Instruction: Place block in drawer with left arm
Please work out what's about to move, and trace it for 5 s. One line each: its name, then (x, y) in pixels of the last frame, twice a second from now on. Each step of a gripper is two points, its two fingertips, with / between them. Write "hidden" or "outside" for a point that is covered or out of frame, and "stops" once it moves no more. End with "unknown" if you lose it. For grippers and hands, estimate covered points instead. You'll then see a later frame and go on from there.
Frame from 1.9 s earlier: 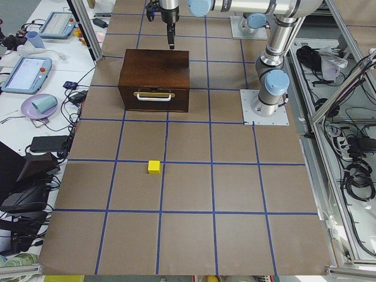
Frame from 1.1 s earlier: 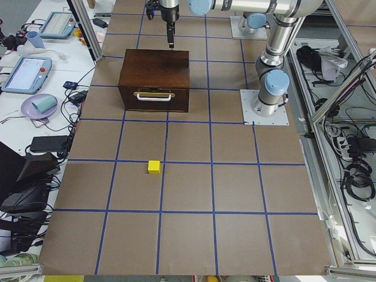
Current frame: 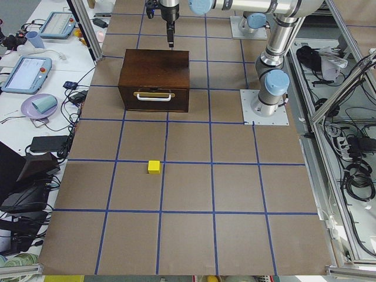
robot's left gripper: (171, 47)/(172, 35) (171, 50)/(171, 38) (166, 61)/(167, 48) (156, 84)/(156, 70) (149, 102)/(151, 87) (148, 111)/(150, 95) (149, 111)/(150, 94) (151, 112)/(151, 96) (152, 114)/(152, 97) stops

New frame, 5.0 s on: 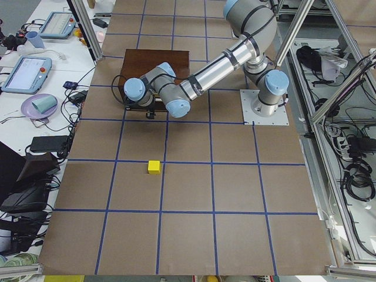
wooden drawer with white handle: (154, 86) (154, 86) (154, 90) (154, 91) (154, 93) (154, 95) (154, 96) (154, 98) stops
robot's left gripper: (154, 115)/(154, 100) (154, 116)/(154, 101) (154, 119)/(154, 105) (154, 121)/(154, 106) (154, 122)/(154, 107) (154, 124)/(154, 109) (154, 126)/(154, 112) (154, 129)/(154, 114) (154, 130)/(154, 115) stops

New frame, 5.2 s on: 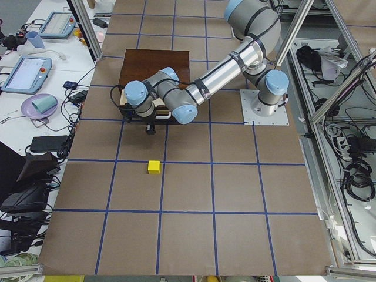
robot's left gripper: (154, 132)/(155, 118) (155, 133)/(155, 119) (155, 134)/(156, 119) (155, 135)/(155, 121) (155, 135)/(155, 121) (154, 135)/(154, 121) (150, 135)/(151, 119) (148, 143)/(149, 126) (148, 157)/(150, 140) (149, 168)/(151, 152) (151, 173)/(154, 157)

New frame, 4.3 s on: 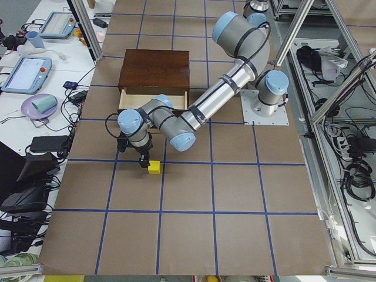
yellow block: (154, 167) (154, 167) (154, 167) (154, 167) (155, 162) (155, 157) (156, 148) (155, 126) (155, 107) (156, 103) (157, 99)
robot's left gripper: (149, 164)/(151, 147) (150, 172)/(153, 156) (152, 174)/(155, 158) (153, 175)/(156, 159) (153, 173)/(156, 162) (153, 169)/(155, 160) (154, 156)/(156, 146) (154, 133)/(155, 124) (155, 110)/(155, 101) (157, 102)/(157, 93) (157, 105)/(157, 96)

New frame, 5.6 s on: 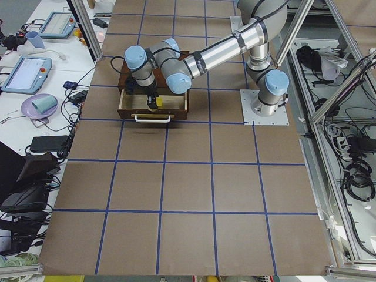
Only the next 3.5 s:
robot's left gripper: (156, 107)/(157, 98) (154, 104)/(155, 89) (161, 87)/(162, 72) (171, 69)/(170, 54) (171, 54)/(171, 41) (170, 49)/(172, 37) (167, 49)/(168, 38) (167, 49)/(168, 37)

